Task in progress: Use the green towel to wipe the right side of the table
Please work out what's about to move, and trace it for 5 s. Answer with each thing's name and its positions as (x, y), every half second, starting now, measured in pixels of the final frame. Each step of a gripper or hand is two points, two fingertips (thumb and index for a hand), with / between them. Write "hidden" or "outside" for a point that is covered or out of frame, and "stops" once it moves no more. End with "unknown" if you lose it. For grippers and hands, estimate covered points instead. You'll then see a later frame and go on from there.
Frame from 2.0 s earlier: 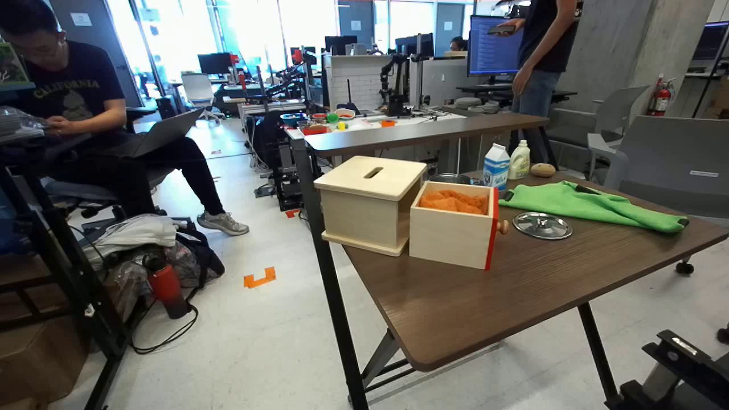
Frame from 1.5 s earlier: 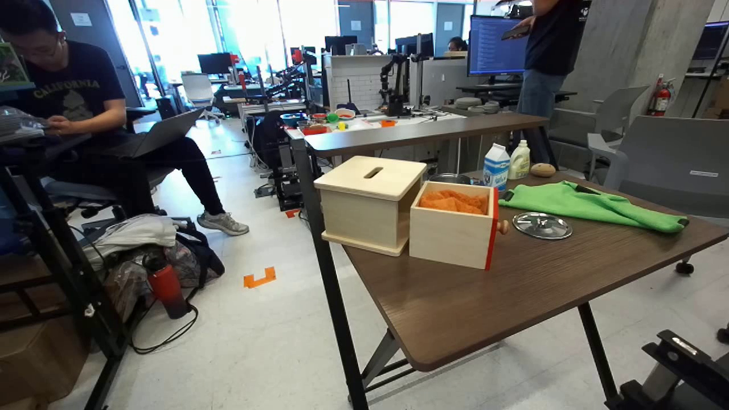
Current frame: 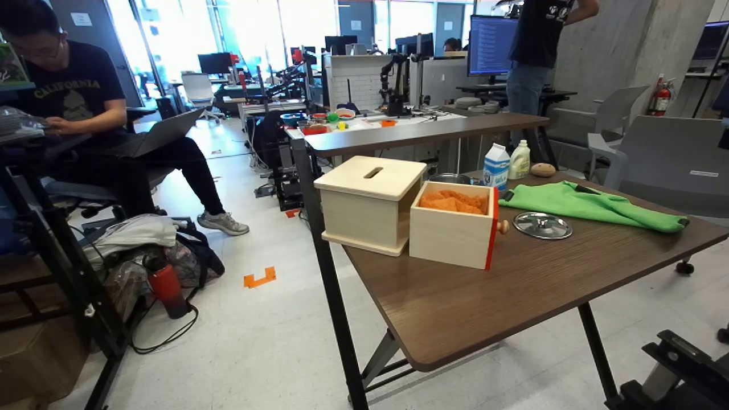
green towel: (590, 205) (590, 205) (590, 205) (590, 205) (590, 196) (592, 194) (594, 199) (599, 197) (603, 196) (604, 200) (606, 205)
human hand: outside outside outside (599, 192)/(593, 187) (599, 162)/(584, 156) (589, 160)/(573, 154) (584, 172)/(571, 166) (595, 158)/(581, 151) (606, 143)/(591, 136) (605, 150)/(597, 147) (681, 195)/(667, 196)
gripper: outside outside/(715, 146) stops

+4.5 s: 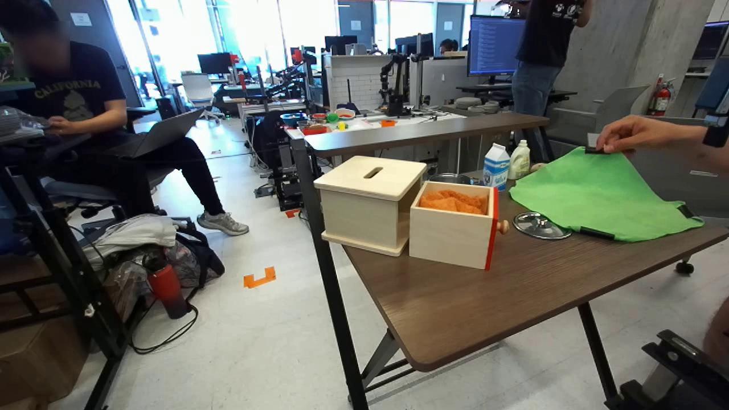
green towel: (604, 200) (606, 206) (611, 213) (611, 214) (613, 214) (615, 216) (615, 216) (617, 218) (616, 216) (609, 208) (606, 210)
human hand: (605, 150)/(597, 148) (686, 198)/(672, 199) (634, 209)/(597, 214) (591, 184)/(569, 180) (609, 170)/(598, 172) (611, 194)/(598, 194) (601, 222)/(589, 221) (618, 232)/(604, 229) (625, 225)/(605, 218) (592, 175)/(557, 161) (606, 206)/(564, 201)

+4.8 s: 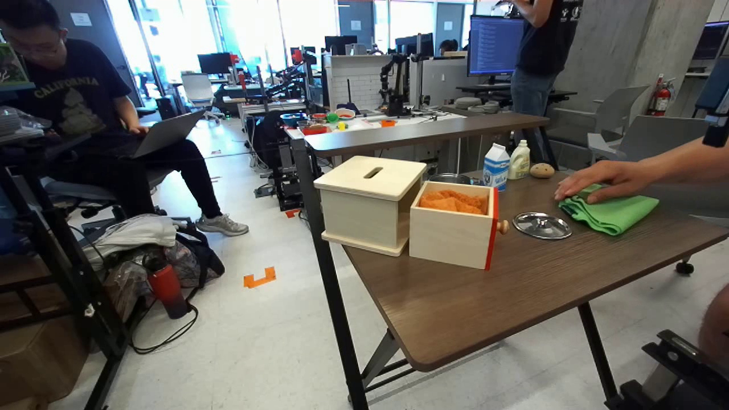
green towel: (608, 208) (603, 212) (590, 207) (588, 206) (588, 206) (588, 206) (588, 206) (588, 206) (588, 206) (579, 205) (587, 204)
human hand: (588, 202)/(557, 198) (634, 213)/(581, 205) (703, 210)/(689, 201) outside outside outside outside outside outside outside outside
gripper: outside/(715, 146) outside/(715, 146) outside/(715, 146) outside/(715, 146) outside/(715, 146) outside/(715, 146) outside/(697, 160) (692, 178)/(634, 179) (627, 198)/(579, 198) (591, 200)/(547, 199) (596, 204)/(552, 203)

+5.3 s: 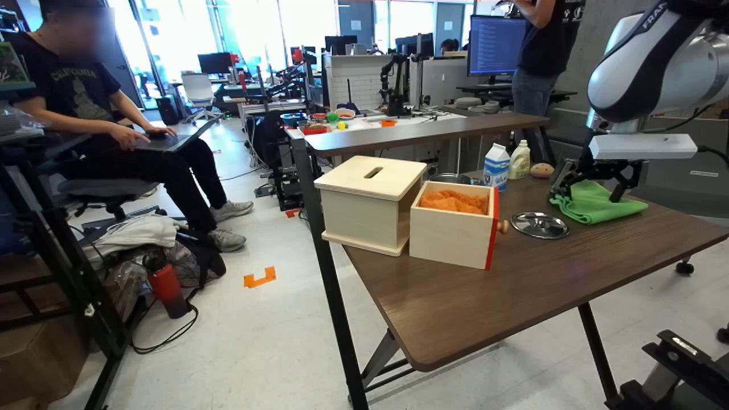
green towel: (596, 204) (616, 204) (601, 204) (588, 203) (575, 203) (594, 203) (613, 203) (570, 200) (555, 199) (583, 198) (627, 199)
gripper: (611, 204)/(566, 204) (633, 208)/(586, 207) (619, 213)/(572, 212) (583, 212)/(538, 209) (592, 212)/(546, 208) (631, 212)/(583, 208) (630, 211)/(582, 207) (588, 201)/(543, 195) (573, 202)/(528, 196) (605, 202)/(559, 196) (655, 205)/(604, 198)

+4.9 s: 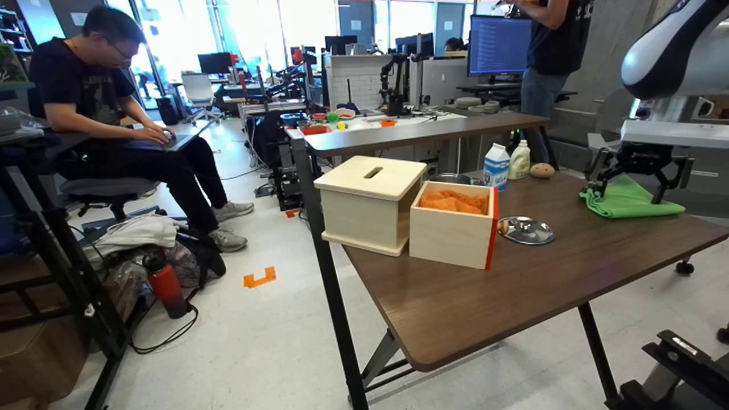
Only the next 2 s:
green towel: (628, 199) (624, 201) (583, 203) (566, 205) (565, 205)
gripper: (651, 204)/(601, 198) (649, 205)/(598, 199) (603, 207)/(556, 201) (584, 202)/(538, 195) (593, 149)/(545, 142)

